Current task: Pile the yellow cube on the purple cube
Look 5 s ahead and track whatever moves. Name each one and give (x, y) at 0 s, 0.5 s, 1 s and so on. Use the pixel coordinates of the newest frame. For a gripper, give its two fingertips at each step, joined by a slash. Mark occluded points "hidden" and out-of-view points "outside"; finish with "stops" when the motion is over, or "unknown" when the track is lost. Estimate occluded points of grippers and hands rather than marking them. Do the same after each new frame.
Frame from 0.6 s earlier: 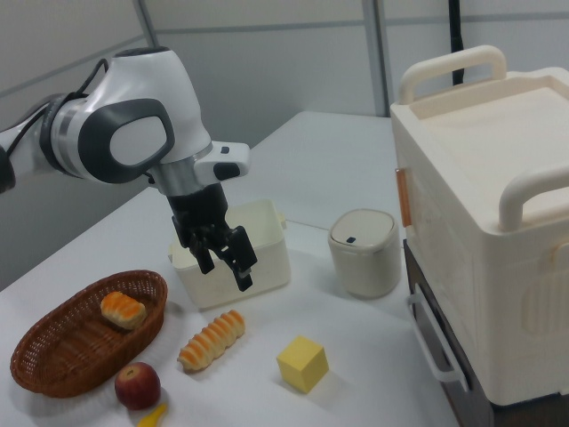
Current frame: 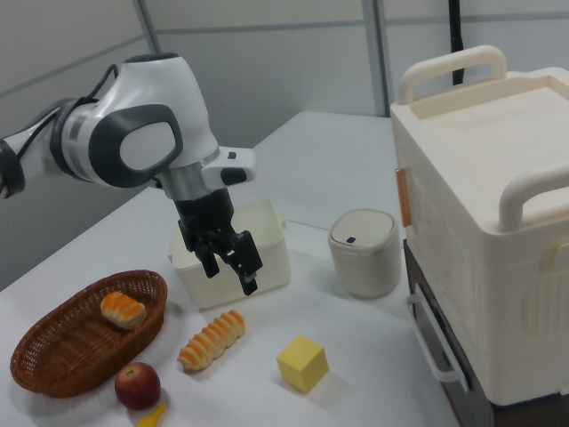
yellow cube: (302, 364) (302, 364) (302, 364) (302, 364) (302, 364) (302, 364) (333, 384) (369, 407) (396, 424) hidden hidden
gripper: (252, 292)/(217, 276) (273, 304)/(238, 289) (294, 317)/(260, 302) (303, 337)/(268, 322) (317, 362)/(282, 347) (313, 370)/(287, 358) (322, 366)/(299, 357) (378, 391)/(346, 380) outside outside outside

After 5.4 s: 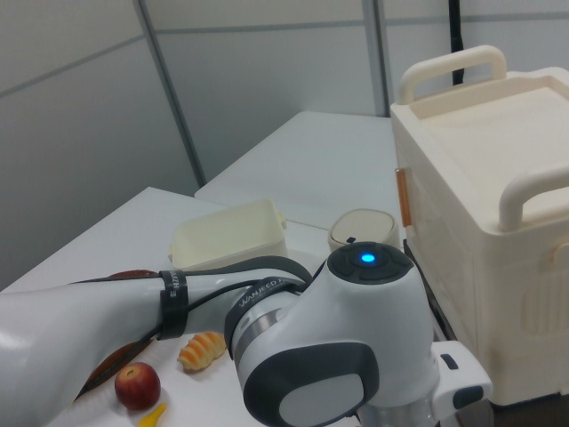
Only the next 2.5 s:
gripper: outside outside outside outside (319, 335)/(276, 319) (254, 289)/(220, 275)

